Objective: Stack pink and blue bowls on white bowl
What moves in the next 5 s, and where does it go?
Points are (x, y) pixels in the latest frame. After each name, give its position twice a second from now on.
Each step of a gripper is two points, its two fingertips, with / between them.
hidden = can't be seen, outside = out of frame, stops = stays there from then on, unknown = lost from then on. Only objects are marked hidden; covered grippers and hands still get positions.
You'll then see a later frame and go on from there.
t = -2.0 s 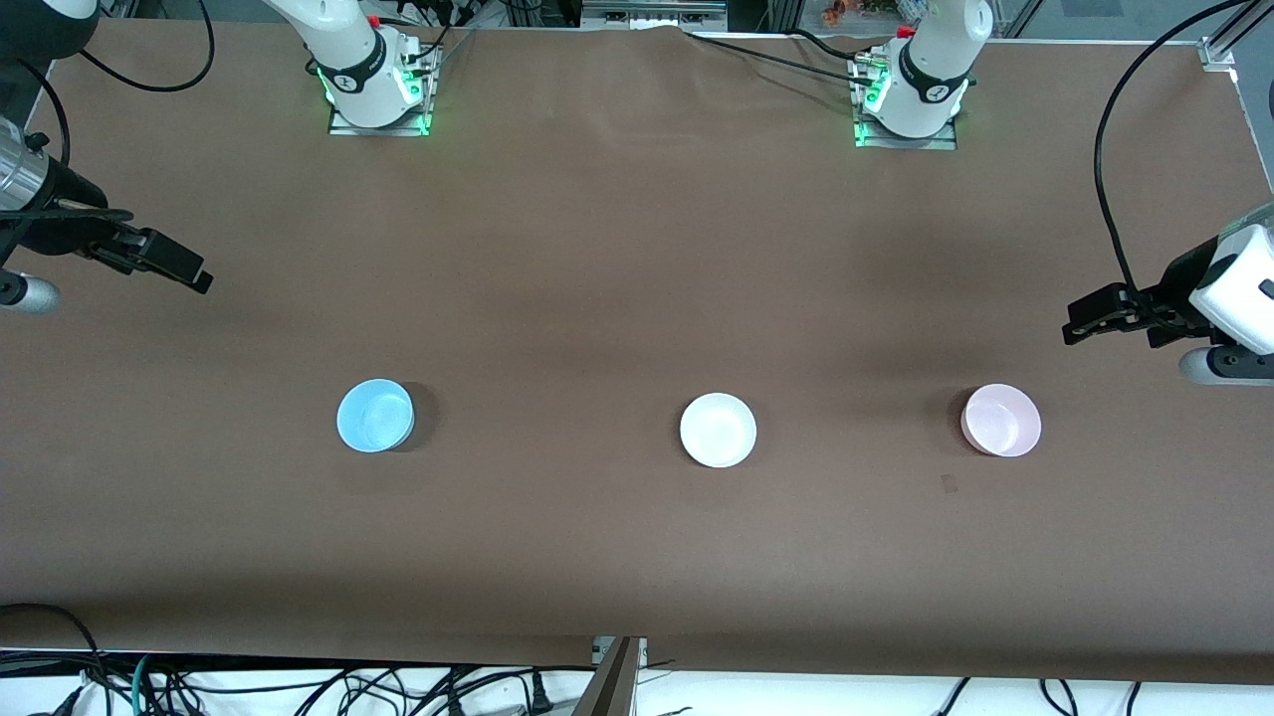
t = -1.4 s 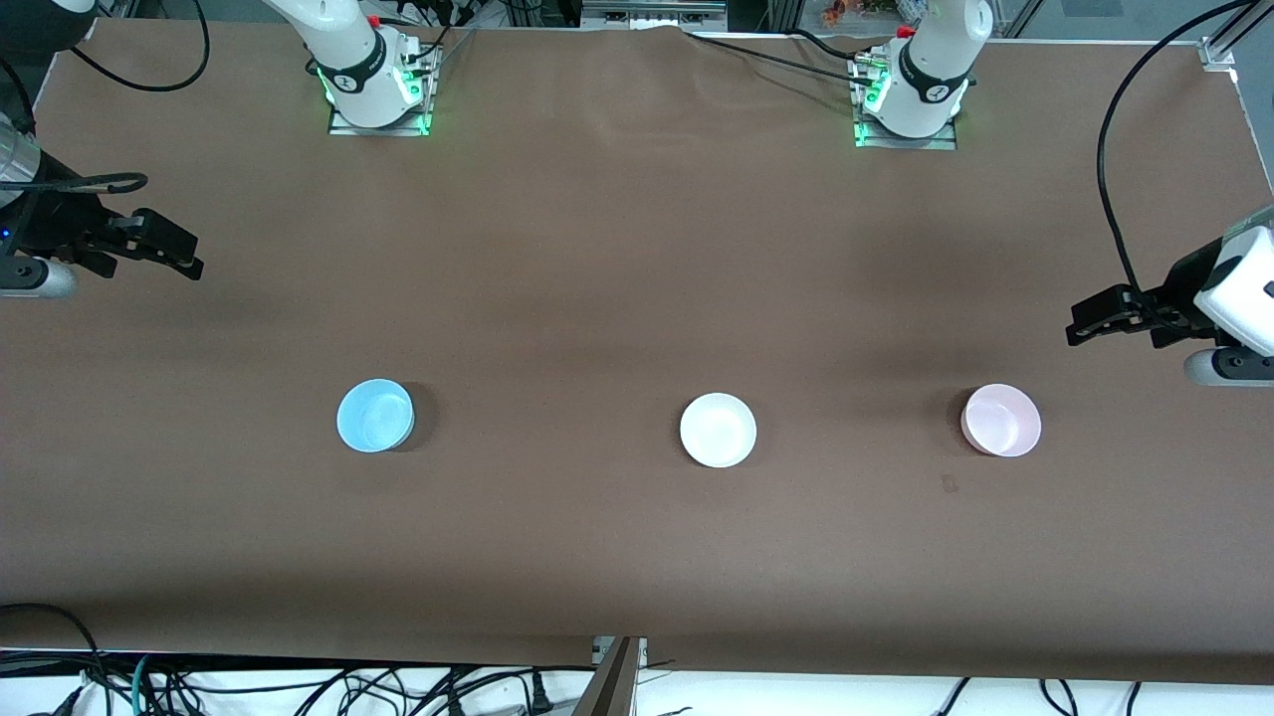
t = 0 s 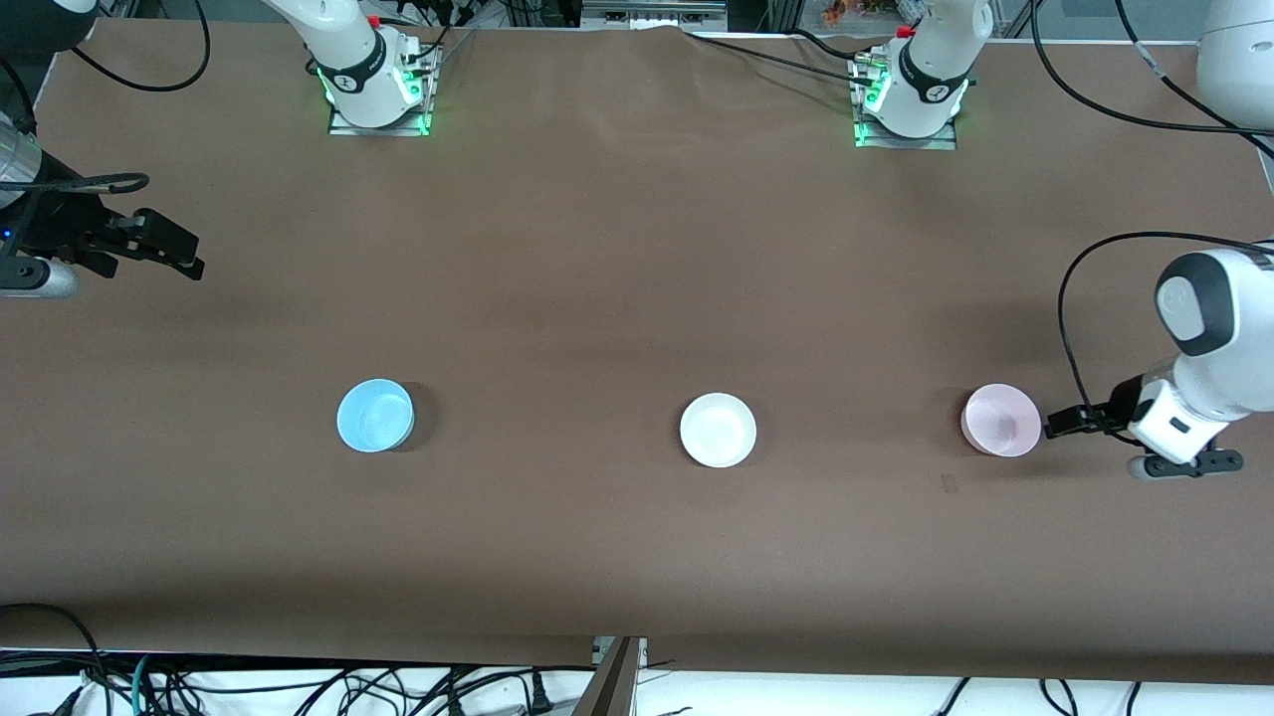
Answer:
pink bowl: (1001, 420) (1001, 420) (1001, 420) (1001, 420) (1001, 420) (1001, 420) (1001, 420) (1001, 420) (1000, 420) (994, 423) (951, 442)
robot's left gripper: (1049, 433)/(1102, 428) (1032, 422)/(1083, 420) (1027, 412)/(1073, 410) (1023, 414)/(1064, 408) (1019, 413)/(1052, 408) (1014, 416)/(1043, 411) (1018, 417)/(1039, 413) (1023, 418)/(1042, 415) (1029, 417)/(1035, 416) (1030, 418)/(1031, 418) (983, 434)/(984, 434)
robot's right gripper: (117, 271)/(196, 273) (117, 271)/(196, 273) (120, 273)/(198, 275) (120, 274)/(199, 276) (130, 283)/(208, 285) (141, 307)/(217, 309) (158, 325)/(232, 326) (198, 353)/(266, 354) (250, 391)/(313, 391) (290, 400)/(348, 400) (308, 412)/(361, 413)

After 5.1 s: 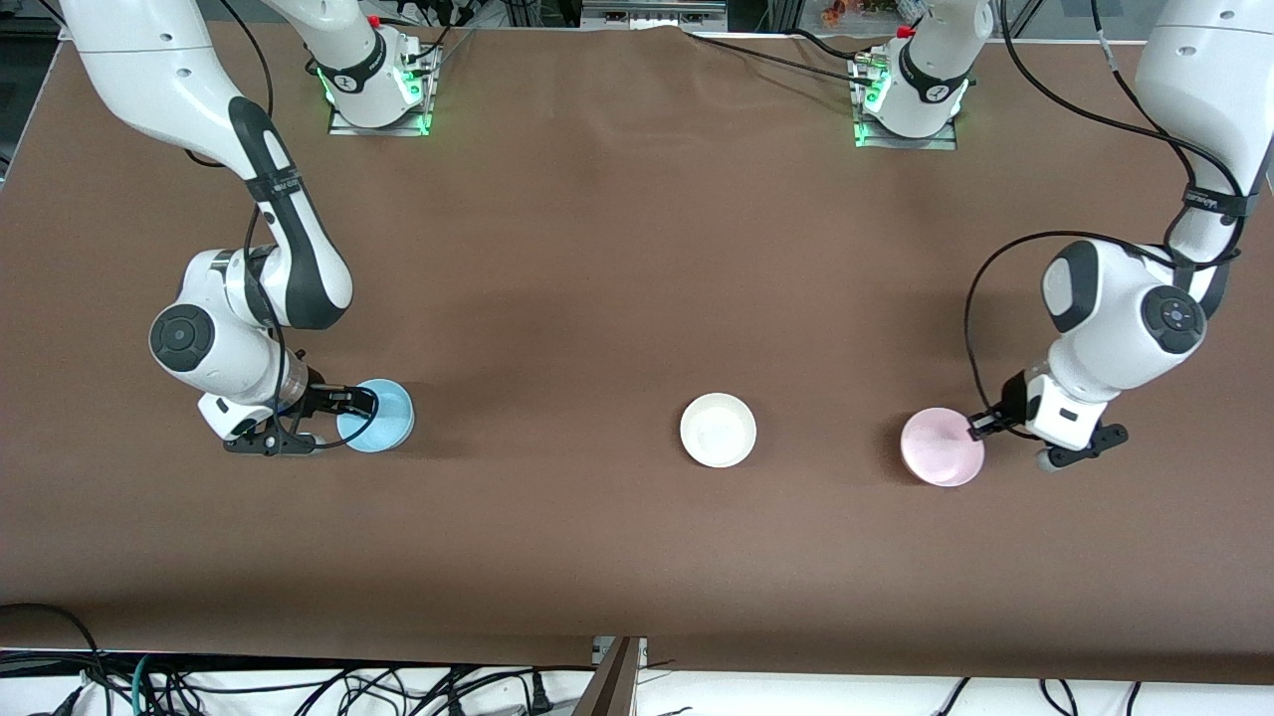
pink bowl: (942, 445) (852, 447) (761, 422) (737, 416) (722, 417) (721, 424) stops
robot's left gripper: (969, 435)/(970, 435) (880, 429)/(881, 428) (787, 401)/(789, 400) (758, 395)/(759, 394) (746, 395)/(747, 394) (744, 401)/(744, 400) stops
robot's right gripper: (312, 412)/(364, 414) (324, 415)/(368, 417) (334, 417)/(361, 417) (340, 417)/(357, 418) (343, 418)/(353, 418) (345, 420)/(350, 420) (347, 422)/(348, 422) stops

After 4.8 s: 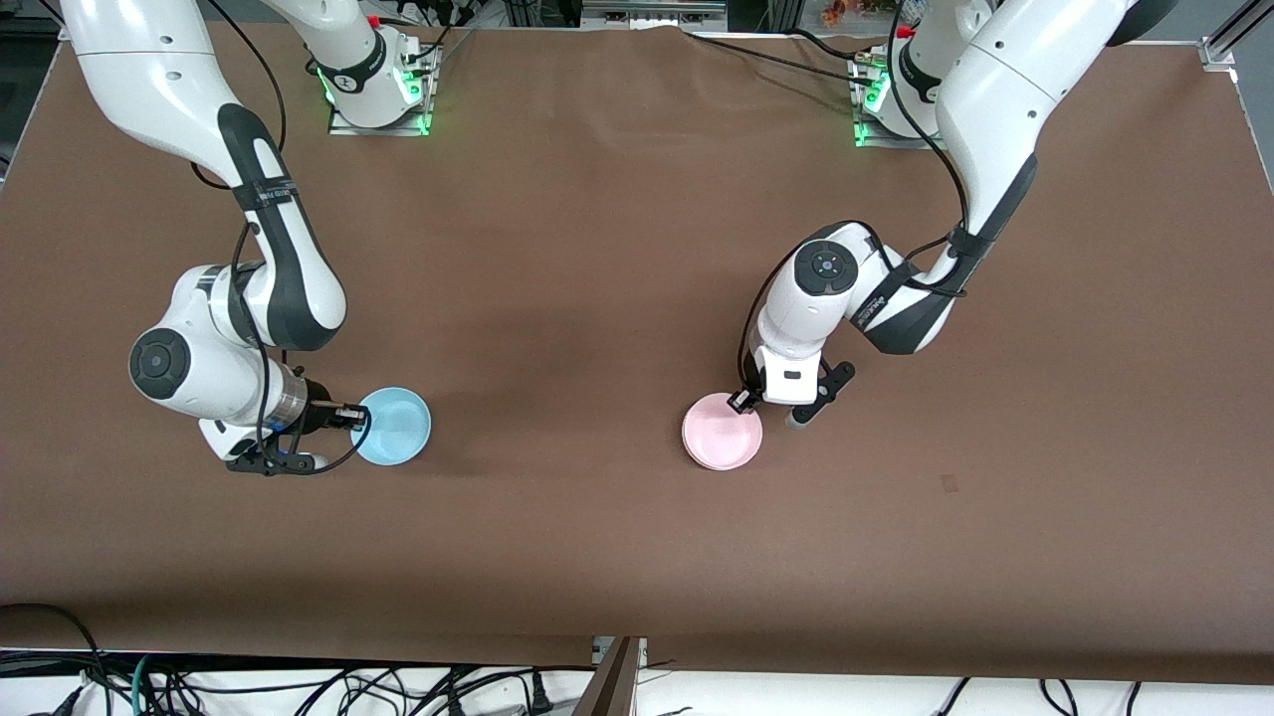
blue bowl: (390, 426) (394, 426) (397, 426) (400, 426) (484, 433) (609, 439) (704, 421) (711, 428) (718, 435) stops
robot's left gripper: (745, 408)/(746, 407) (743, 411)/(744, 410) (735, 433)/(754, 415) (763, 442)/(769, 435) (800, 459)/(800, 459) (873, 471)/(874, 470) (990, 467)/(990, 467) (1068, 453)/(1068, 453) (1098, 447)/(1098, 446) stops
robot's right gripper: (356, 425)/(357, 425) (356, 425)/(358, 425) (357, 424)/(358, 425) (366, 425)/(367, 425) (450, 427)/(451, 428) (576, 427)/(578, 428) (679, 402)/(680, 403) (693, 405)/(694, 406) (694, 419)/(695, 419) stops

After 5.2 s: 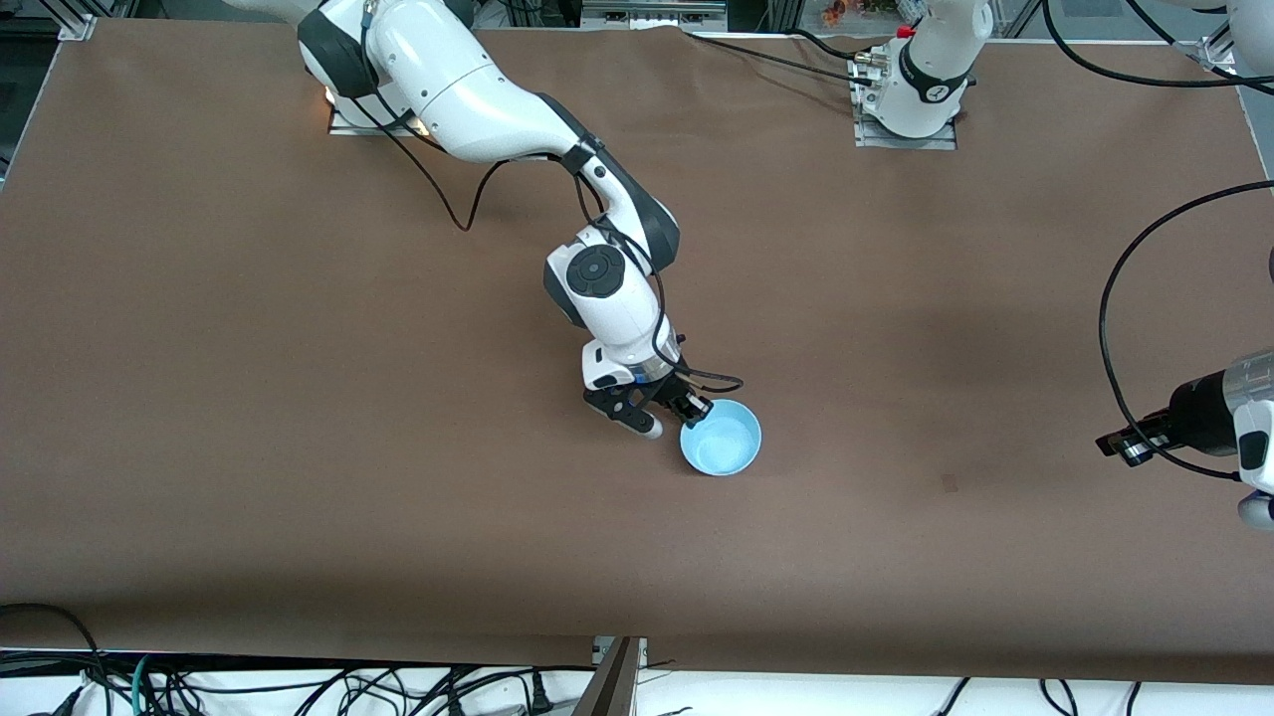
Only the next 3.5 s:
robot's left gripper: (1101, 446)/(1101, 446) (1101, 446)/(1102, 445) (1103, 445)/(1103, 445) (1103, 445)/(1103, 445) (1105, 445)/(1106, 444) (1112, 431)/(1112, 430) (1137, 385)/(1138, 385) (1112, 319)/(1130, 317)
robot's right gripper: (691, 422)/(692, 423) (688, 421)/(690, 422) (687, 419)/(688, 419) (673, 409)/(698, 421) (628, 410)/(677, 436) (408, 408)/(470, 432) (246, 300)/(313, 314) (201, 255)/(271, 261)

